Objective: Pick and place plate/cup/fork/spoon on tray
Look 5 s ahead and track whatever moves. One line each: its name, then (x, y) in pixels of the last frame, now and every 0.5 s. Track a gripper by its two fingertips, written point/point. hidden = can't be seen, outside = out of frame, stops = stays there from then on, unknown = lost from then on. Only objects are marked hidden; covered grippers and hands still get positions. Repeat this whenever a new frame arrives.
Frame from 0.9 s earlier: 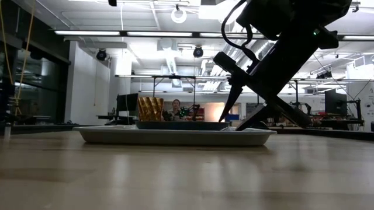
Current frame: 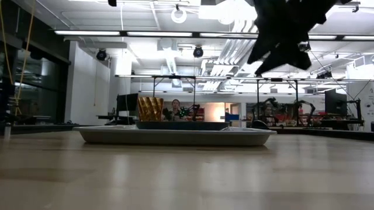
robot's left gripper: outside outside outside outside outside outside (101, 8)/(101, 8) (99, 13)/(99, 13) (98, 33)/(98, 33) (95, 46)/(95, 46) (97, 58)/(97, 58)
robot's right gripper: (249, 69)/(256, 78) (240, 3)/(241, 16) outside outside outside outside outside outside outside outside outside

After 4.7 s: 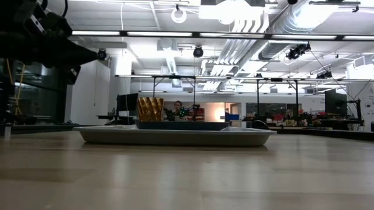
robot's left gripper: (98, 57)/(98, 57) (97, 58)/(97, 58) (97, 58)/(97, 58) (97, 58)/(97, 58) (97, 58)/(97, 58) (97, 58)/(97, 58) (96, 56)/(96, 56) (92, 43)/(92, 43) (93, 47)/(93, 47) stops
robot's right gripper: outside outside outside (303, 10)/(303, 10) (310, 47)/(310, 47) stops

